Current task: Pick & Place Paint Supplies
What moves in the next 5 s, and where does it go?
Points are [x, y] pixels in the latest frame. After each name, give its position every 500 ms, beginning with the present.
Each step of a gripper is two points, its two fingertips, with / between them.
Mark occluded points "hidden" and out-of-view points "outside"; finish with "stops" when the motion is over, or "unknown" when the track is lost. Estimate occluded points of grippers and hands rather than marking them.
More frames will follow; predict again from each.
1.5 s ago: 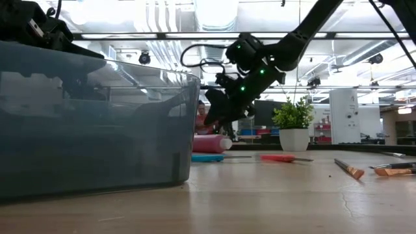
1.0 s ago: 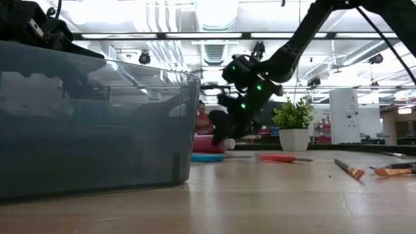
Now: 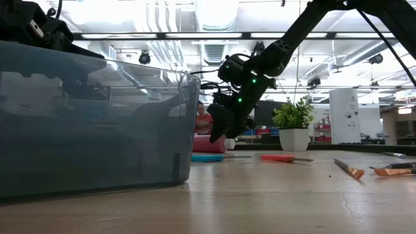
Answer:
pink paint bottle: [202, 144] [202, 143] [202, 143] [202, 143] [204, 139] [198, 116] [182, 96] [160, 80] [138, 63] [105, 86] [82, 101]
robot's left gripper: [105, 64]/[103, 60] [105, 64]/[103, 60] [105, 64]/[103, 60] [105, 64]/[103, 60] [105, 64]/[103, 60] [106, 66]/[103, 62] [106, 69]/[104, 65] [106, 70]/[104, 66] stops
robot's right gripper: [210, 142]/[223, 143] [210, 142]/[223, 143] [213, 143]/[221, 143] [212, 142]/[220, 143] [218, 138]/[225, 139] [210, 114]/[215, 115] [208, 83]/[209, 86] [201, 60]/[200, 66] [173, 63]/[172, 68] [142, 94]/[143, 94] [120, 103]/[121, 101]

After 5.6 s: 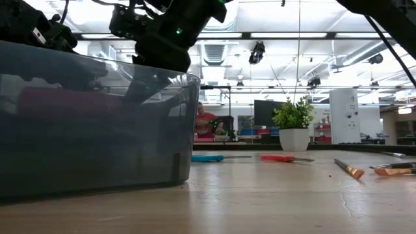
pink paint bottle: [82, 105] [82, 110] [82, 114] stops
robot's left gripper: [106, 73]/[104, 69] [106, 73]/[104, 69] [106, 73]/[104, 69] [106, 73]/[104, 69] [106, 74]/[104, 70] [106, 77]/[104, 73] [107, 79]/[105, 76] [107, 79]/[105, 76] [107, 80]/[105, 77] [107, 83]/[105, 79] [107, 86]/[105, 83]
robot's right gripper: [124, 110]/[125, 108] [116, 106]/[119, 105] [117, 89]/[121, 91] [118, 70]/[124, 73] [155, 52]/[160, 58] [185, 74]/[189, 76] [187, 74]/[189, 80] [191, 64]/[183, 66] [171, 54]/[172, 67] [218, 47]/[219, 58] [238, 38]/[240, 49]

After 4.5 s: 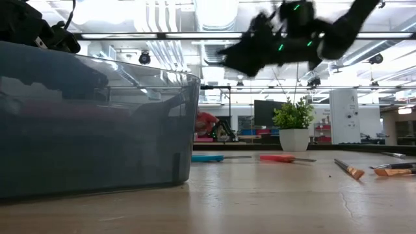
robot's left gripper: [107, 83]/[105, 79] [107, 86]/[105, 83] [107, 86]/[105, 82] [107, 86]/[105, 83] [106, 86]/[105, 82] [107, 83]/[107, 78] [123, 97]/[129, 91] [129, 132]/[149, 125] [130, 149]/[148, 146] [130, 156]/[143, 154] [132, 155]/[142, 154]
robot's right gripper: [215, 52]/[216, 63] [238, 38]/[240, 49] [237, 36]/[238, 47] [237, 36]/[238, 48] [237, 36]/[238, 48] [237, 36]/[238, 48] [237, 35]/[238, 48] [237, 36]/[238, 48] stops

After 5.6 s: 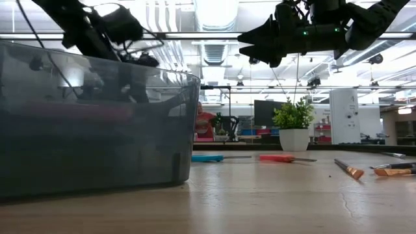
pink paint bottle: [82, 116] [82, 116] [82, 118] [82, 125] stops
dark paint bottle: hidden [131, 76] [102, 77] [79, 102] [81, 114] [88, 115] stops
robot's left gripper: [142, 115]/[151, 110] [137, 81]/[140, 71] [113, 87]/[114, 76] [99, 121]/[99, 113] [101, 121]/[102, 108] [110, 112]/[112, 97] [136, 80]/[142, 65] [137, 95]/[152, 86] stops

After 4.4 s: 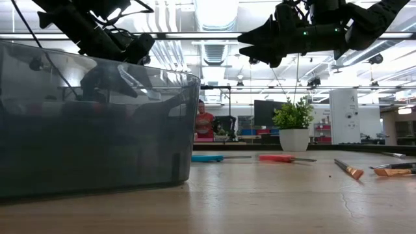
robot's right gripper: [237, 39]/[238, 51] [237, 39]/[238, 51] [237, 39]/[238, 51] [248, 22]/[238, 41] [293, 77]/[273, 95] [314, 108]/[292, 116] [354, 109]/[313, 117] [366, 116]/[311, 117] [372, 150]/[308, 147] [377, 179]/[311, 173] [363, 176]/[313, 173]

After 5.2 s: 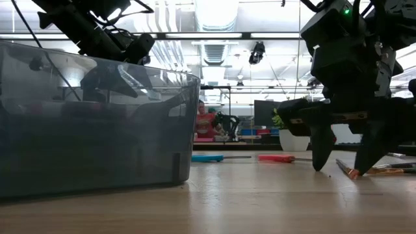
black paintbrush with orange bristles: [346, 168] [347, 168] [343, 152] [337, 133] [307, 111] [239, 87] [171, 64] [121, 38] [101, 28] [92, 44] [79, 89]
robot's right gripper: [353, 177]/[318, 173] [332, 175]/[326, 175] [328, 175]/[327, 175] [322, 149]/[320, 149] [289, 72]/[288, 73] [216, 27]/[215, 28] [128, 38]/[127, 38] [79, 1]/[79, 1] outside outside [26, 54]/[26, 54]

